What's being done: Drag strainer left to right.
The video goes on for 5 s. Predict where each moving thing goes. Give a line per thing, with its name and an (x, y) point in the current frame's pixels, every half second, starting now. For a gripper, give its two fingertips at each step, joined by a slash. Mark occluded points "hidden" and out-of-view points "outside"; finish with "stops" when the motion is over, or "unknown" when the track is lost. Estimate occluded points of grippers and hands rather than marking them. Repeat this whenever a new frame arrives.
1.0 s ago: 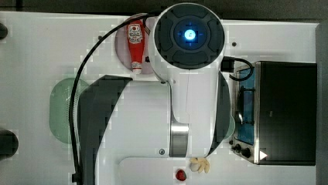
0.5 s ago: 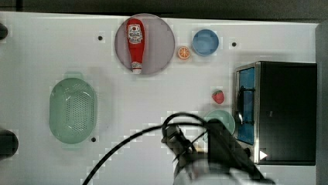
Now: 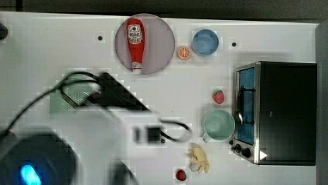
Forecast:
green oval strainer: (73, 110) (73, 110) (73, 110) (73, 110) (75, 111) (78, 111) (89, 111) (103, 111) (119, 111) (136, 111) (155, 112)
gripper: (137, 131)/(108, 105) (81, 132)/(64, 111) (66, 129)/(58, 106) (75, 130)/(73, 108) (92, 127)/(91, 107) (95, 119)/(95, 98) (106, 122)/(107, 102) (118, 121)/(120, 100) (132, 121)/(133, 100) (153, 122)/(154, 102) (170, 121)/(171, 101)

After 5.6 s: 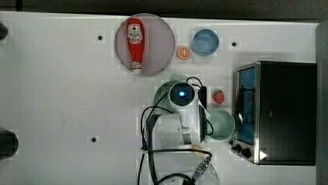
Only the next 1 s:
gripper: (188, 121)/(189, 101) (187, 122)/(185, 100) (174, 129)/(164, 103)

